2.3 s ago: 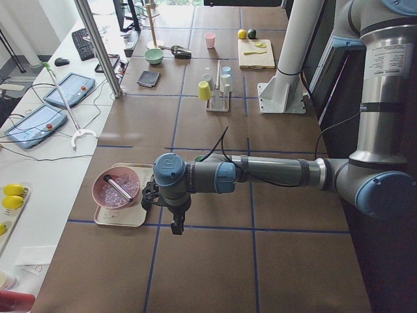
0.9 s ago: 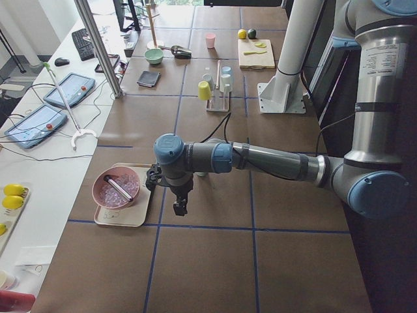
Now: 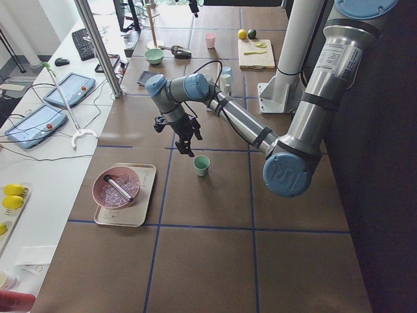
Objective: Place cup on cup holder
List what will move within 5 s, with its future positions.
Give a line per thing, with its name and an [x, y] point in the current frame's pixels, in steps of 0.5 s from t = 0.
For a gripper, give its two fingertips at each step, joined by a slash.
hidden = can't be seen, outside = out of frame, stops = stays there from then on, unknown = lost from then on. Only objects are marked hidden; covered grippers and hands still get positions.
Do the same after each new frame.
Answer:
green cup: [202, 166] [202, 166] [202, 166] [202, 166] [202, 166] [202, 166] [202, 166] [202, 166] [203, 166] [202, 162] [201, 154]
pink cup: [210, 40] [210, 40] [210, 40] [210, 40] [210, 40] [210, 40] [210, 39] [208, 35] [202, 27] [197, 25] [192, 25]
robot's left gripper: [193, 157]/[201, 141] [194, 158]/[201, 143] [188, 158]/[195, 144] [191, 163]/[198, 149] [192, 167]/[199, 153] [194, 171]/[201, 157] [198, 175]/[204, 162] [201, 178]/[206, 165] [202, 178]/[207, 164] [205, 176]/[209, 166] [202, 166]/[207, 156]
robot's right gripper: [198, 17]/[199, 12] [196, 25]/[197, 20] [200, 35]/[201, 30] [204, 41]/[205, 36] [208, 44]/[208, 38] [211, 46]/[211, 40] [212, 45]/[212, 40] [210, 42]/[210, 38] [202, 34]/[202, 30] [198, 29]/[197, 25] [192, 31]/[190, 27]

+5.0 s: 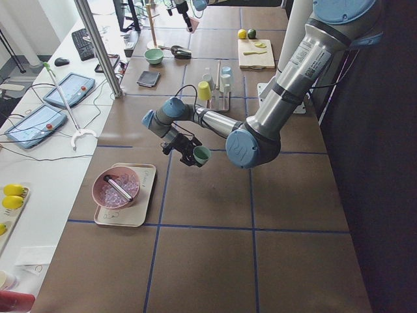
green cup: [201, 156] [200, 133] [198, 115] [196, 100] [193, 85] [201, 78] [213, 74] [217, 72] [222, 70] [225, 69] [225, 74]
pink cup: [192, 25] [187, 27] [182, 27] [178, 26] [174, 25] [175, 27] [179, 30] [185, 38] [192, 46] [198, 54] [201, 61]
robot's left gripper: [203, 168]/[207, 157] [197, 145]/[204, 136] [194, 121]/[203, 113] [184, 103]/[195, 97] [182, 85]/[194, 79] [189, 72]/[202, 70] [205, 63]/[217, 63] [215, 54]/[227, 52] [218, 62]/[229, 59] [219, 70]/[230, 66] [219, 74]/[229, 71]
robot's right gripper: [192, 31]/[191, 27] [187, 32]/[183, 29] [184, 33]/[179, 31] [181, 32]/[173, 30] [178, 29]/[169, 27] [175, 28]/[166, 25] [180, 30]/[171, 29] [188, 31]/[178, 30] [197, 40]/[187, 39] [201, 55]/[190, 52] [204, 64]/[193, 62]

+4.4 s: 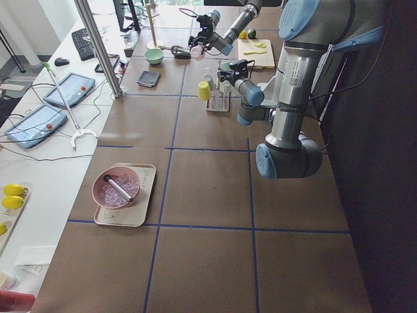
green cup: [225, 68] [225, 73] [225, 78] [226, 84] [227, 91] stops
pink cup: [197, 52] [200, 59] [203, 65] [205, 66] [207, 67] [208, 70] stops
robot's left gripper: [220, 68]/[230, 65] [219, 73]/[229, 70] [219, 75]/[229, 72] [219, 77]/[230, 74] [218, 77]/[232, 72] [216, 71]/[230, 66] [199, 66]/[214, 61] [188, 72]/[201, 67] [178, 82]/[192, 75] [176, 98]/[188, 88] [184, 127]/[192, 115]
robot's right gripper: [201, 52]/[190, 50] [203, 62]/[192, 60] [207, 67]/[196, 64] [209, 67]/[198, 65] [212, 67]/[202, 65] [213, 63]/[199, 61] [208, 59]/[193, 56] [195, 54]/[181, 49] [186, 56]/[174, 49] [181, 53]/[171, 45] [183, 50]/[176, 42]

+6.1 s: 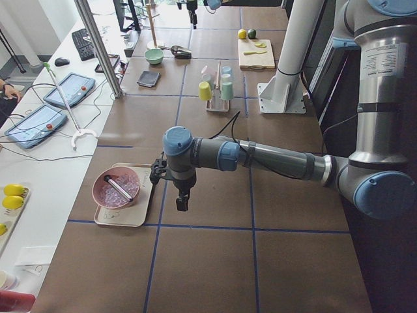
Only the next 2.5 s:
robot's left gripper: [186, 208]/[191, 187] [189, 227]/[193, 204] [189, 228]/[192, 205] stops
robot's right gripper: [195, 29]/[192, 23] [204, 15]/[202, 10] [211, 7]/[210, 2] [212, 6]/[211, 0] stops

